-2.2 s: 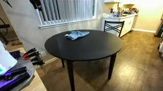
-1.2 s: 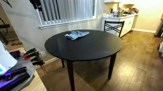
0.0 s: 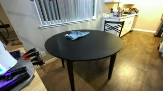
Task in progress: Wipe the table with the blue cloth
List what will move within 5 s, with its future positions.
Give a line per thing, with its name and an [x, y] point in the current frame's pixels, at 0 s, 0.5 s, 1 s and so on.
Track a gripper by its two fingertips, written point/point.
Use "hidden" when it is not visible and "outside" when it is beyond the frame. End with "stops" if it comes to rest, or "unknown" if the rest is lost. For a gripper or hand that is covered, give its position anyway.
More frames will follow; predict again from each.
gripper: outside/[51, 1] [63, 11]/[59, 12] [64, 18]/[60, 19] [64, 18]/[60, 18] [67, 25]/[63, 25] [70, 31]/[66, 30] [72, 33]/[69, 32] [72, 35]/[69, 34] [73, 35]/[69, 34] [74, 36]/[71, 35] [73, 36]/[70, 35]

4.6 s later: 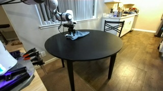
blue cloth: [77, 35] [77, 35] [77, 35] [77, 35] [77, 36] [76, 37] [75, 38] [75, 42] [76, 42] [77, 41] [78, 41]
gripper: [74, 36]/[71, 35] [73, 36]/[70, 35] [74, 39]/[71, 38] [73, 40]/[71, 39] [73, 39]/[73, 39] [72, 36]/[72, 36] [68, 37]/[68, 37] [67, 39]/[65, 40] [73, 41]/[71, 42] [75, 41]/[72, 41] [74, 42]/[73, 42]

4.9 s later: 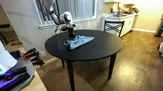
blue cloth: [78, 41] [77, 41] [76, 40] [72, 38] [68, 37] [67, 37] [72, 37] [79, 39] [87, 41] [90, 43] [90, 43]
gripper: [74, 42]/[73, 42] [74, 42]/[73, 42] [71, 40]/[71, 40] [67, 39]/[67, 39] [64, 38]/[64, 38] [63, 37]/[62, 37] [68, 38]/[68, 38] [76, 39]/[76, 39] [82, 41]/[82, 41] [85, 43]/[85, 42] [85, 43]/[85, 43]

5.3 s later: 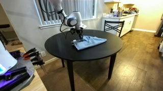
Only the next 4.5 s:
blue cloth: [88, 42] [78, 39] [71, 38] [67, 37] [65, 37] [70, 37] [73, 38] stops
gripper: [81, 42]/[81, 42] [72, 39]/[72, 39] [67, 38]/[66, 38] [61, 37]/[61, 38] [61, 37]/[60, 37] [66, 38]/[66, 38] [69, 38]/[69, 38] [70, 40]/[68, 39] [68, 38]/[65, 37] [66, 35]/[63, 35]

